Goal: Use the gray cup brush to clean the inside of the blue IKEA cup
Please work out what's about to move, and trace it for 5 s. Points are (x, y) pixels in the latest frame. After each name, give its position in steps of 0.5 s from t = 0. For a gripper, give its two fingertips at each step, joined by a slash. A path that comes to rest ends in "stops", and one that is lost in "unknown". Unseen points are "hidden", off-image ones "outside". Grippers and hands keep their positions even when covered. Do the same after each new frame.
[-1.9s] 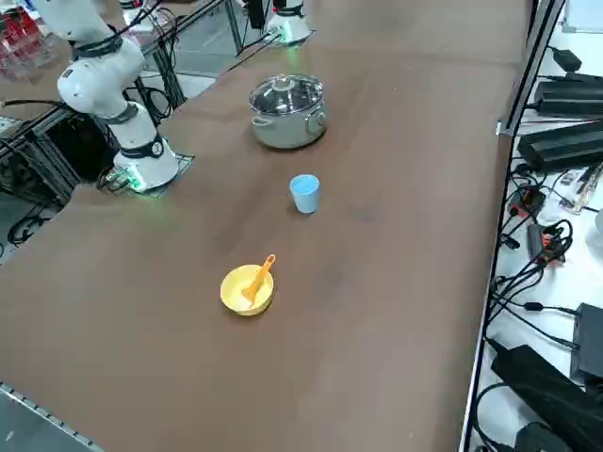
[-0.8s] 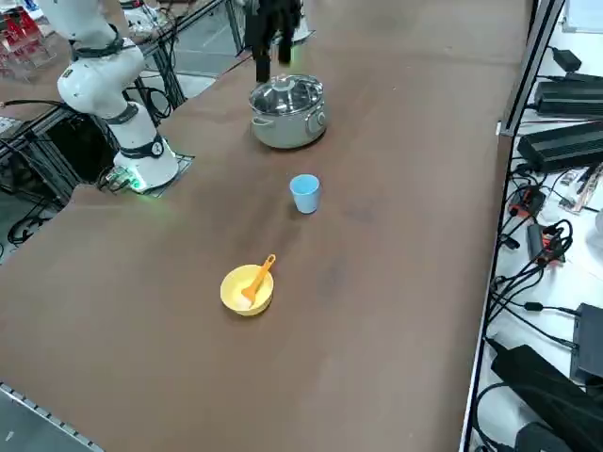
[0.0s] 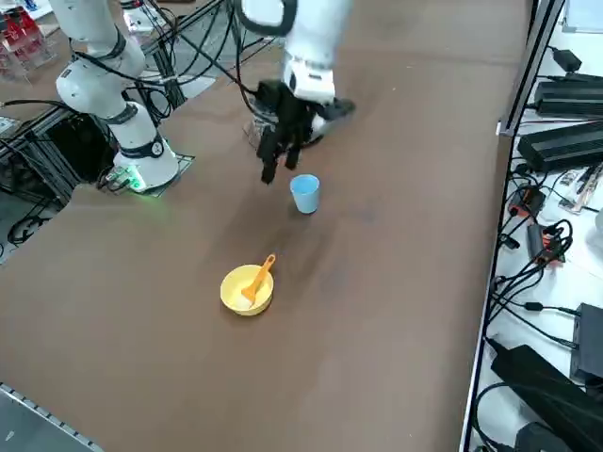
gripper: (265, 182)/(290, 170) (272, 216)/(297, 209) (267, 243)/(290, 237) (260, 258)/(280, 256) (262, 260)/(279, 258) (265, 261)/(280, 259) (266, 262)/(280, 262) (265, 262)/(277, 262) (262, 264)/(273, 264) stops

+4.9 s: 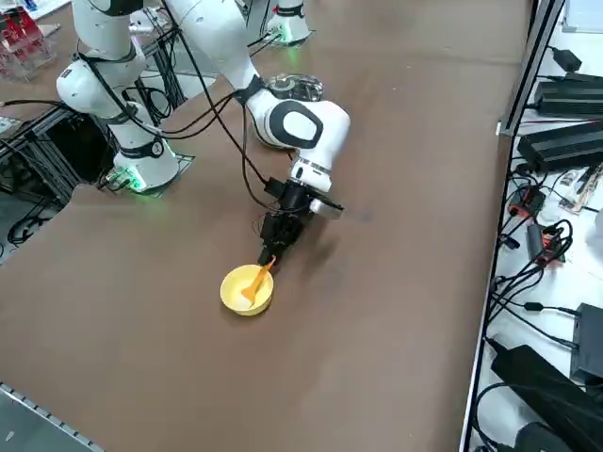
orange brush with white bristles: (256, 284) (256, 284) (256, 284) (256, 284) (256, 279) (268, 250) (288, 200) (309, 151) (313, 152) (316, 155) (311, 163)
gripper: (263, 265)/(271, 265) (264, 266)/(270, 266) (267, 266)/(270, 266) (267, 265)/(268, 265) (269, 260)/(270, 260) (272, 235)/(273, 235) (293, 179)/(294, 179) (315, 129)/(317, 129) (325, 130)/(326, 129) (319, 140)/(320, 139) (313, 148)/(314, 147)

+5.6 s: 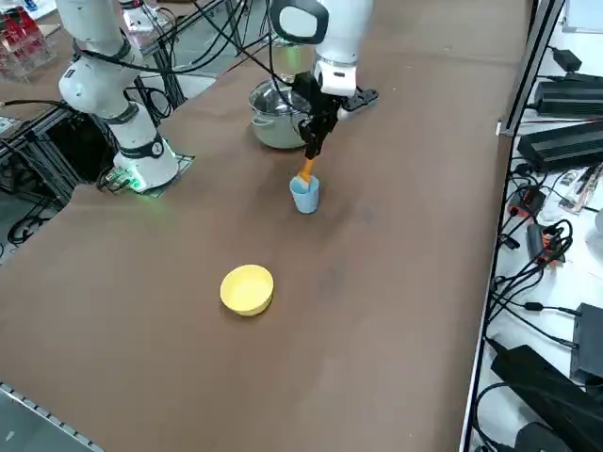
orange brush with white bristles: (306, 172) (303, 179) (300, 185) (305, 185) (313, 184) (311, 184) (307, 185) (305, 186) (309, 189) (312, 186) (315, 184)
gripper: (311, 157)/(312, 156) (307, 165)/(307, 164) (303, 174)/(304, 174) (311, 173)/(312, 173) (320, 167)/(321, 167) (317, 168)/(318, 168) (312, 168)/(313, 167) (307, 174)/(309, 173) (314, 178)/(315, 177) (323, 171)/(324, 171) (320, 169)/(321, 169)

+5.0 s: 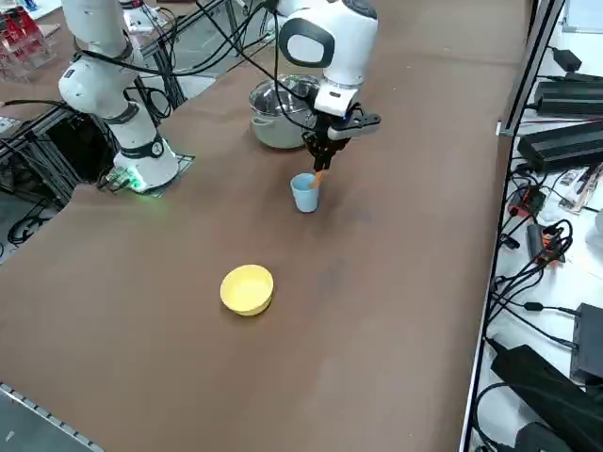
gripper: (320, 169)/(321, 169) (311, 173)/(312, 173) (309, 180)/(310, 180) (319, 175)/(320, 175) (323, 167)/(324, 167) (319, 165)/(321, 165) (314, 162)/(315, 162) (309, 168)/(310, 168) (313, 171)/(314, 171) (322, 165)/(323, 165) (323, 157)/(325, 157)

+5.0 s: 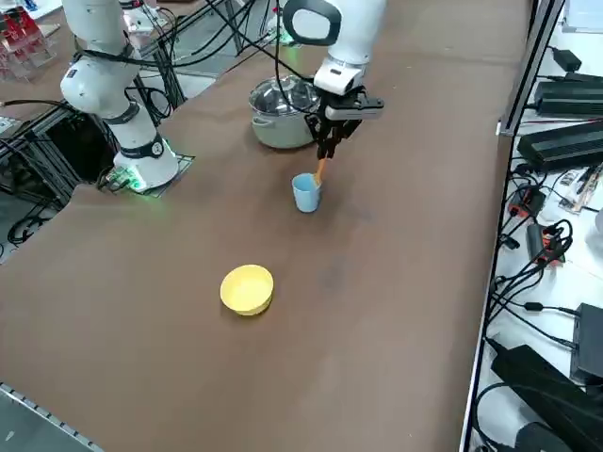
orange brush with white bristles: (318, 174) (307, 177) (296, 179) (285, 182) (269, 214) (258, 239) (253, 256) (250, 271) (249, 278) (251, 282) (254, 285)
gripper: (323, 157)/(325, 157) (314, 153)/(316, 153) (308, 149)/(309, 149) (292, 164)/(293, 163) (275, 195)/(277, 195) (266, 220)/(267, 220) (263, 237)/(264, 237) (260, 253)/(261, 253) (257, 259)/(259, 259) (251, 262)/(262, 260) (248, 256)/(276, 251)

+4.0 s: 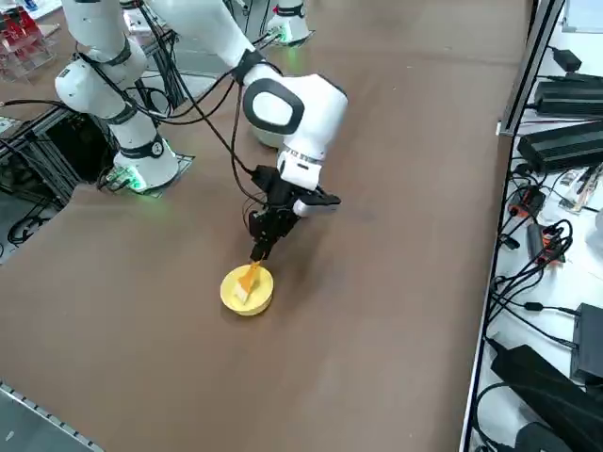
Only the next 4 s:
gripper: (257, 259)/(259, 259) (251, 262)/(262, 260) (248, 256)/(276, 251) (265, 226)/(295, 219) (285, 171)/(314, 159) (292, 102)/(317, 83) (297, 66)/(321, 44) (281, 41)/(305, 24) (261, 40)/(286, 23)

